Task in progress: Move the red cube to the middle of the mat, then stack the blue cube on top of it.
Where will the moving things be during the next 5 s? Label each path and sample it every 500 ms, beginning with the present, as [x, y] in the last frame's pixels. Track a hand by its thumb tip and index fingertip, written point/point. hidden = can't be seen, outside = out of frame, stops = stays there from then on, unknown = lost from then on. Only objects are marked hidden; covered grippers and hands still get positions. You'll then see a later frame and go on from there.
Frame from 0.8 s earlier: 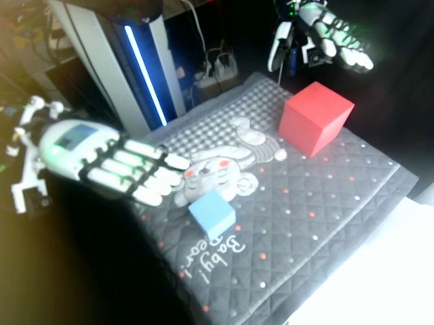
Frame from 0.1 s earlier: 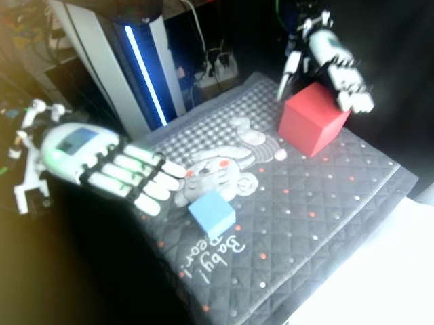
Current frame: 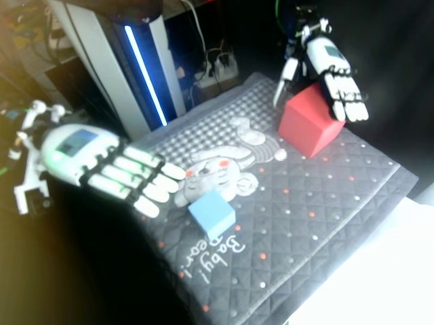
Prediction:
red cube: [315, 119] [305, 114] [294, 114] [273, 139] [264, 148] stops
light blue cube: [212, 214] [212, 214] [212, 214] [212, 214] [212, 214] [212, 214] [214, 214] [221, 195] [228, 189] [230, 198] [233, 198]
left robot hand: [138, 162]/[184, 175] [137, 163]/[184, 176] [137, 164]/[184, 177] [136, 164]/[183, 177] [135, 176]/[182, 193] [168, 197]/[218, 221] [192, 207]/[233, 229] [205, 186]/[235, 190] [207, 148]/[234, 141] [204, 123]/[235, 113] [209, 157]/[266, 144]
right robot hand: [275, 106]/[340, 120] [272, 93]/[328, 114] [266, 89]/[313, 116] [243, 119]/[293, 150] [238, 109]/[293, 134] [262, 87]/[336, 94] [275, 80]/[357, 82] [282, 80]/[365, 77] [286, 79]/[370, 72] [288, 77]/[372, 72] [289, 76]/[372, 70]

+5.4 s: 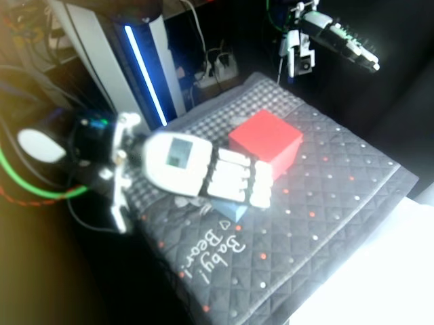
light blue cube: [233, 198] [233, 198] [228, 179] [226, 158] [234, 134] [243, 110] [242, 105] [241, 100] [262, 103] [260, 124] [267, 127]
left robot hand: [218, 175]/[271, 171] [216, 190]/[262, 204] [215, 168]/[255, 174] [215, 146]/[251, 143] [223, 126]/[259, 115] [231, 105]/[267, 87] [230, 102]/[266, 85] [229, 98]/[264, 83] [250, 103]/[285, 88] [248, 115]/[296, 112] [243, 117]/[307, 110]

